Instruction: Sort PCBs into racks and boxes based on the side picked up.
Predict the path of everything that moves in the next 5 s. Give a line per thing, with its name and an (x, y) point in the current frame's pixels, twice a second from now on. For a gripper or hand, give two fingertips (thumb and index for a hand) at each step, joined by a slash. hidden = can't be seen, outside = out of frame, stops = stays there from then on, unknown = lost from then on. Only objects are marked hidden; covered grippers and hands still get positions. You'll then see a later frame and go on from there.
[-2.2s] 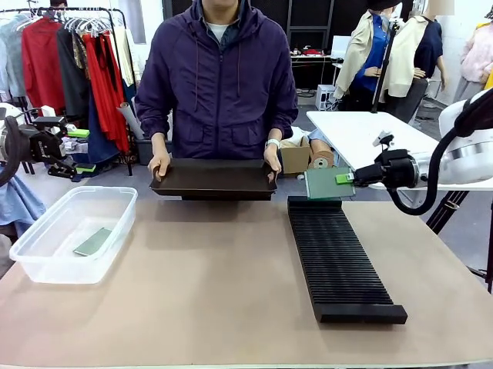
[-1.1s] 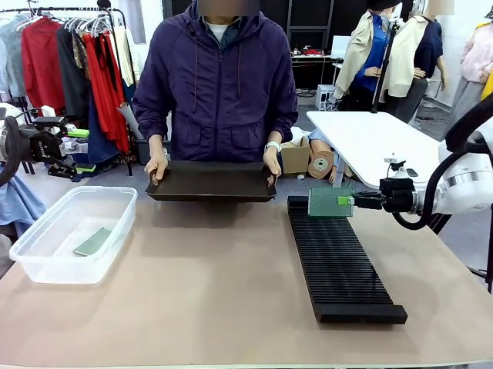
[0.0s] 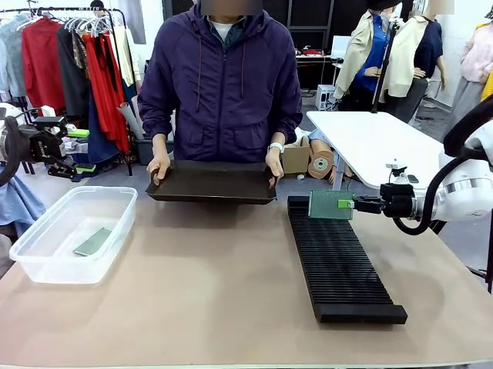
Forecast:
green circuit board: (331, 204) (331, 204) (331, 204) (331, 209) (331, 215) (331, 218) (331, 220) (331, 220) (330, 221) stops
robot's right gripper: (340, 203)/(340, 203) (340, 203)/(340, 203) (340, 203)/(340, 203) (340, 207)/(340, 207) (339, 214)/(340, 215) (339, 217)/(339, 218) (339, 218)/(339, 219) (339, 220)/(339, 220) (339, 220)/(339, 220) stops

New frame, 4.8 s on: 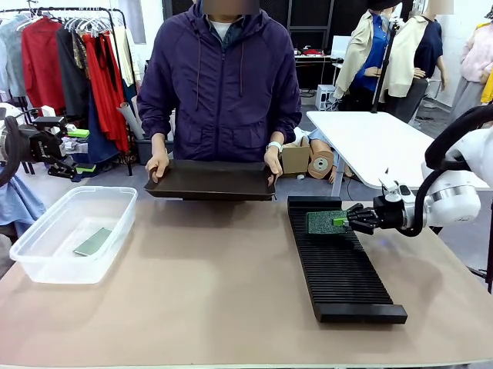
hand on the right: (275, 173)/(270, 184) (275, 173)/(270, 184) (277, 173)/(271, 184) (278, 174)/(272, 185) (279, 176)/(273, 187) (280, 178)/(274, 190) (281, 180)/(275, 192) (282, 181)/(276, 193) (281, 179)/(275, 190) stops
robot's right gripper: (335, 221)/(335, 222) (336, 222)/(336, 223) (337, 224)/(339, 229) (339, 218)/(344, 230) (340, 216)/(347, 230) (340, 216)/(347, 230) (340, 216)/(347, 230) (340, 216)/(347, 230) (339, 212)/(347, 226) (340, 194)/(351, 205) (347, 182)/(364, 177)

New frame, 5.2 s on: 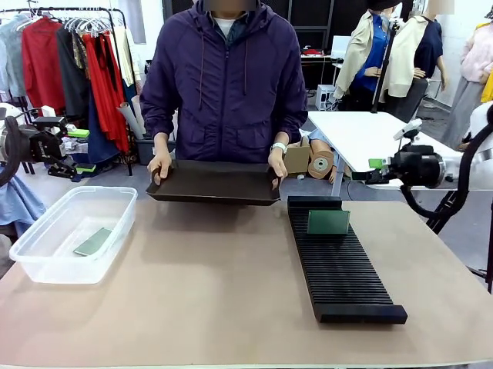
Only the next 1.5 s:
robot's right gripper: (353, 176)/(370, 163) (361, 167)/(377, 138) stops

